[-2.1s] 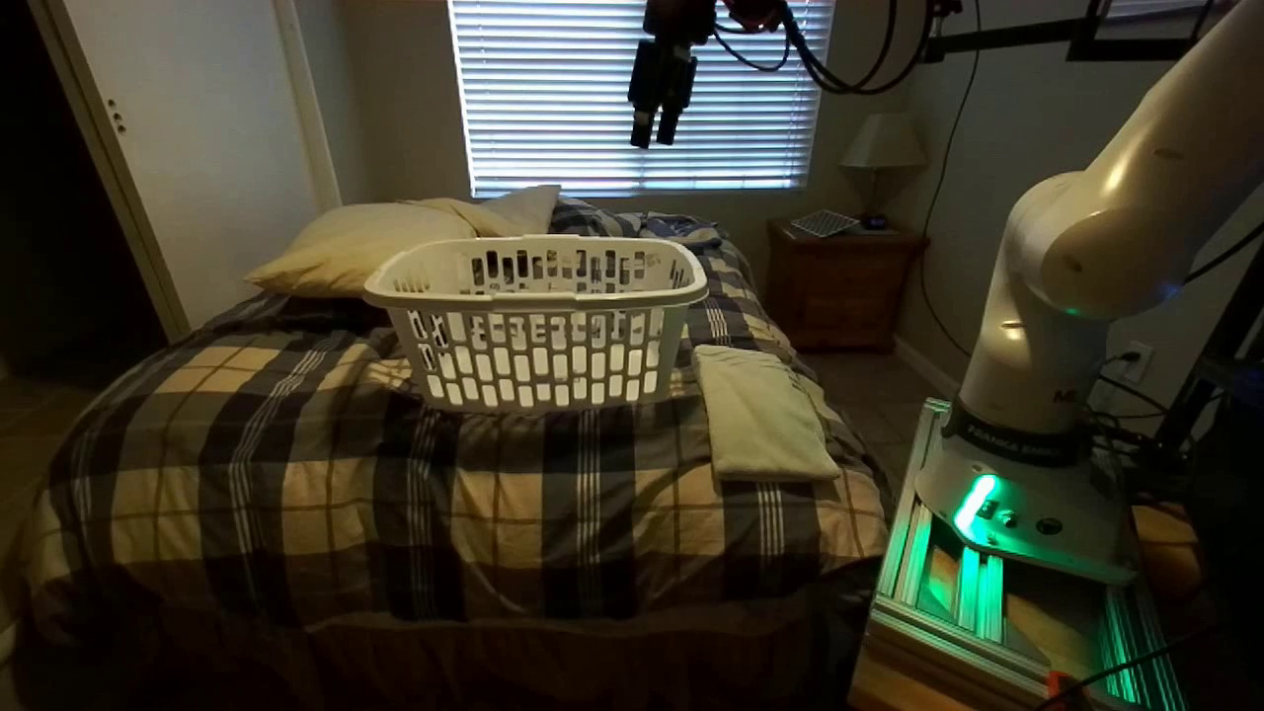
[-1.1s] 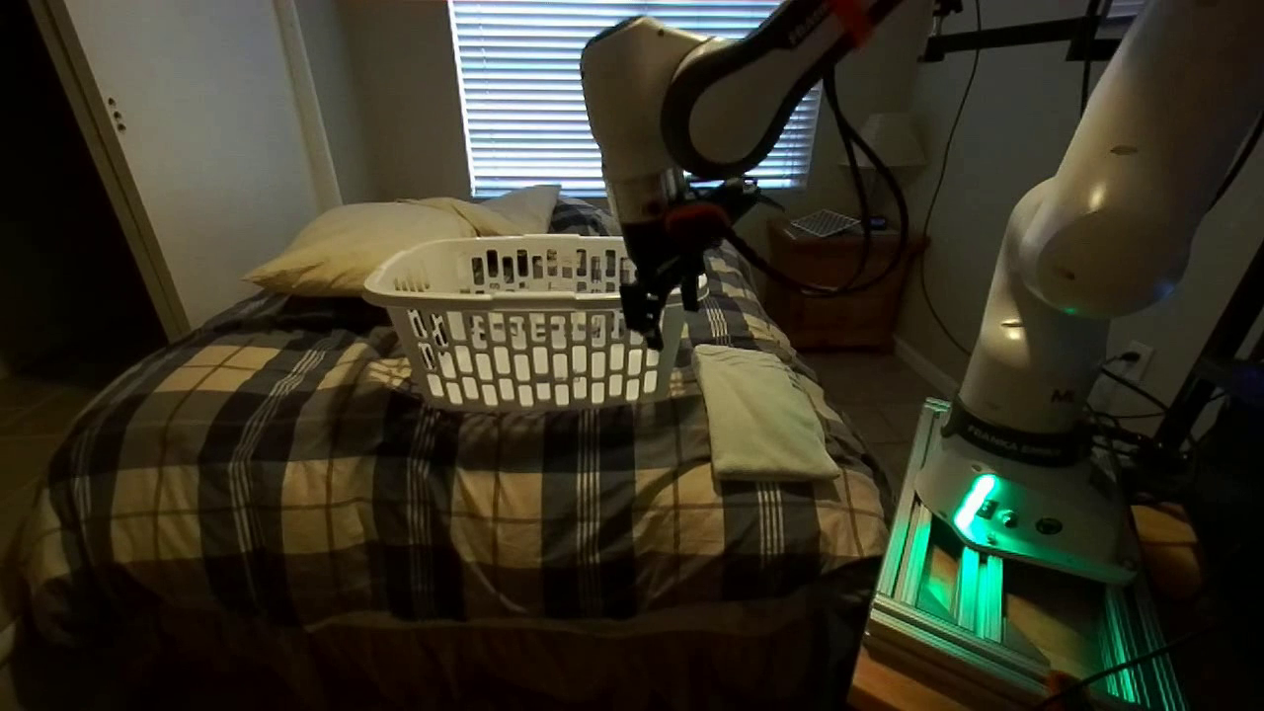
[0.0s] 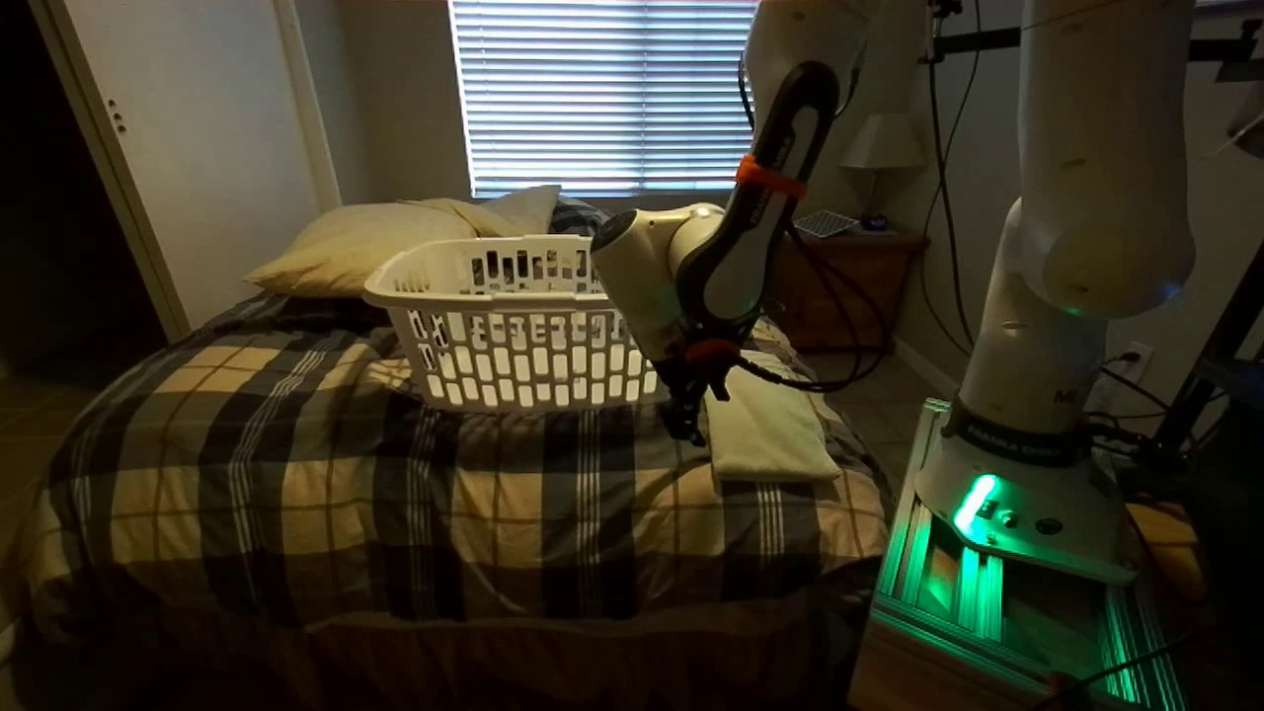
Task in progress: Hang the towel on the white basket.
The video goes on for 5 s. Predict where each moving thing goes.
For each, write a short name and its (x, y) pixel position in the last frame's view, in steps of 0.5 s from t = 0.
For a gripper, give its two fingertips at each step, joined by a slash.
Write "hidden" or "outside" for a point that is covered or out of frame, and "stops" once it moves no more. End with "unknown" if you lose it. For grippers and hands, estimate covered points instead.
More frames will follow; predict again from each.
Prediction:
gripper: (721, 400)/(699, 442) (733, 415)/(716, 462) (741, 433)/(729, 483) (726, 438)/(713, 487) (735, 453)/(729, 482) (741, 458)/(740, 461) (732, 445)/(730, 458) (720, 435)/(712, 474) (724, 444)/(715, 493) (734, 455)/(730, 485) (736, 459)/(735, 464)

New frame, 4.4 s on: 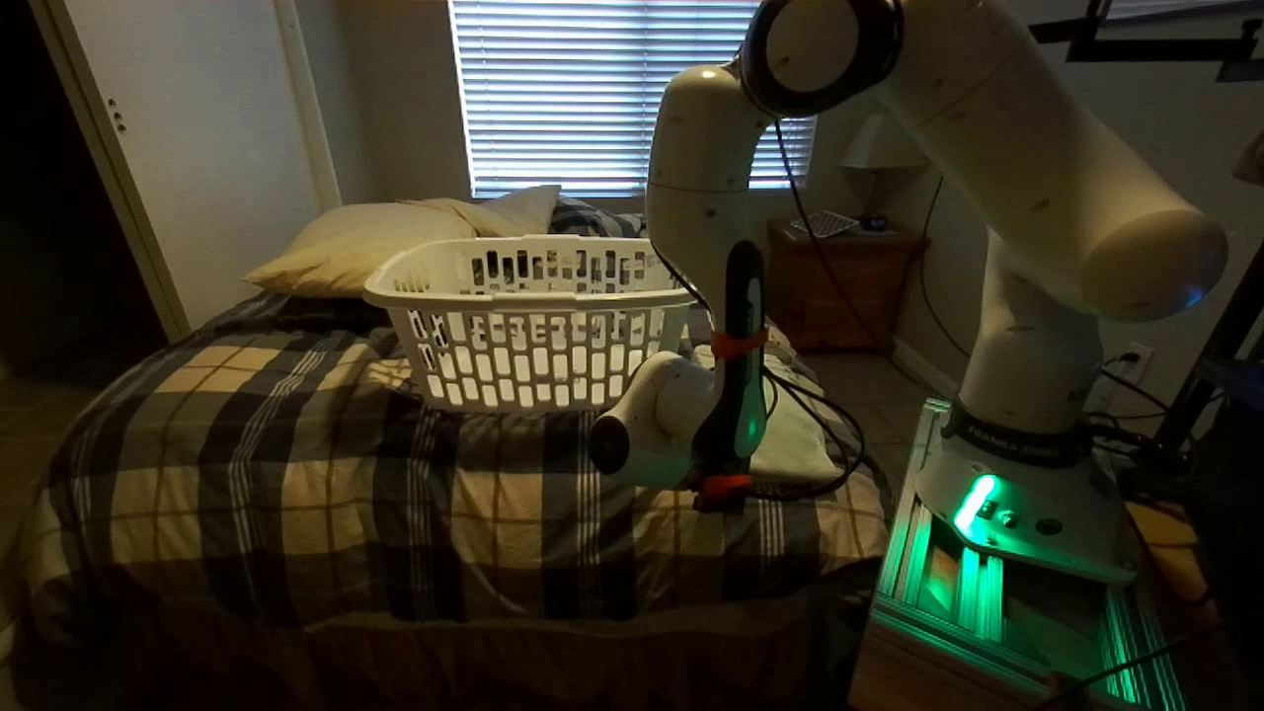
pale striped towel: (762, 413) (762, 415) (761, 409) (760, 402) (752, 395) (725, 388) (716, 382) (688, 373) (646, 364) (631, 353) (616, 342)
gripper: (733, 454)/(728, 489) (736, 459)/(735, 469) (736, 446)/(735, 451) (733, 410)/(731, 415) (713, 376)/(709, 380) (687, 343)/(682, 346) (684, 333)/(679, 336) (665, 306)/(660, 308) (645, 271)/(639, 271) (611, 241)/(606, 239) (603, 230)/(597, 228)

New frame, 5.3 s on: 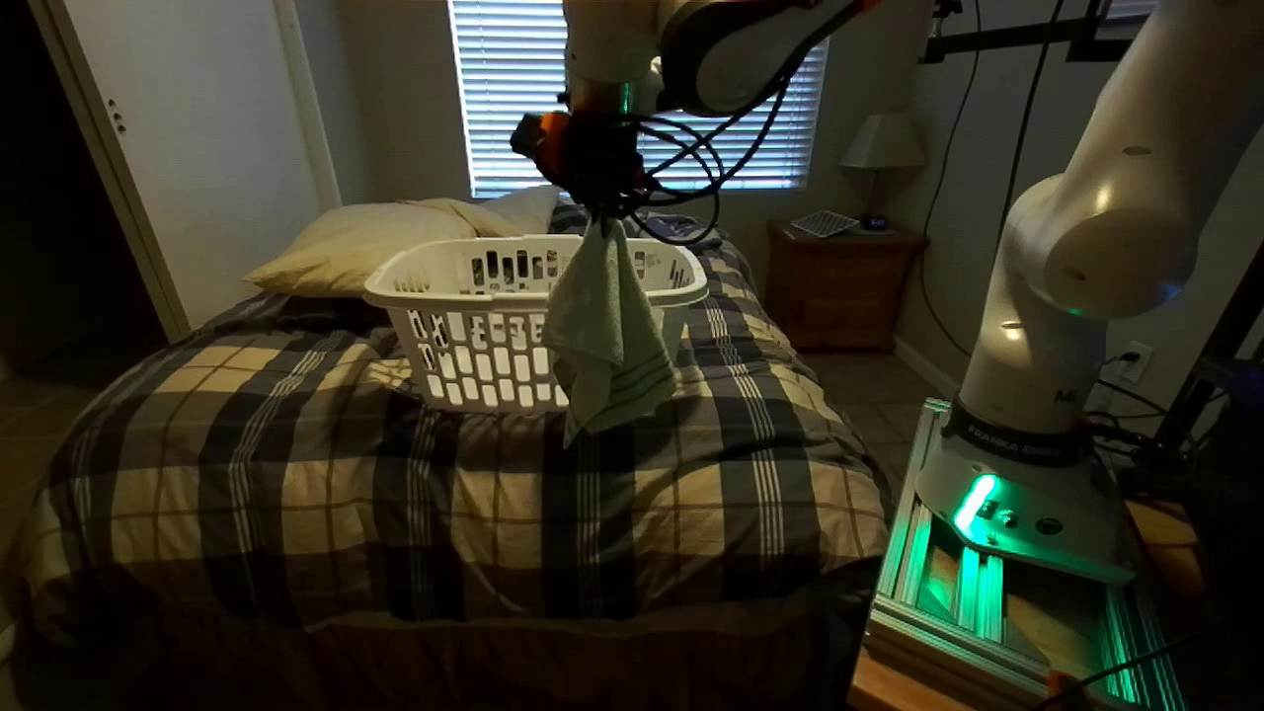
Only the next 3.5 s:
pale striped towel: (608, 336) (606, 322) (603, 307) (600, 296) (595, 329) stops
gripper: (603, 230)/(597, 228) (593, 188)/(588, 186) (590, 187)/(587, 184) (590, 182)/(588, 178) (595, 187)/(588, 173) (583, 197)/(564, 162) (570, 207)/(531, 175) (638, 182)/(581, 171)

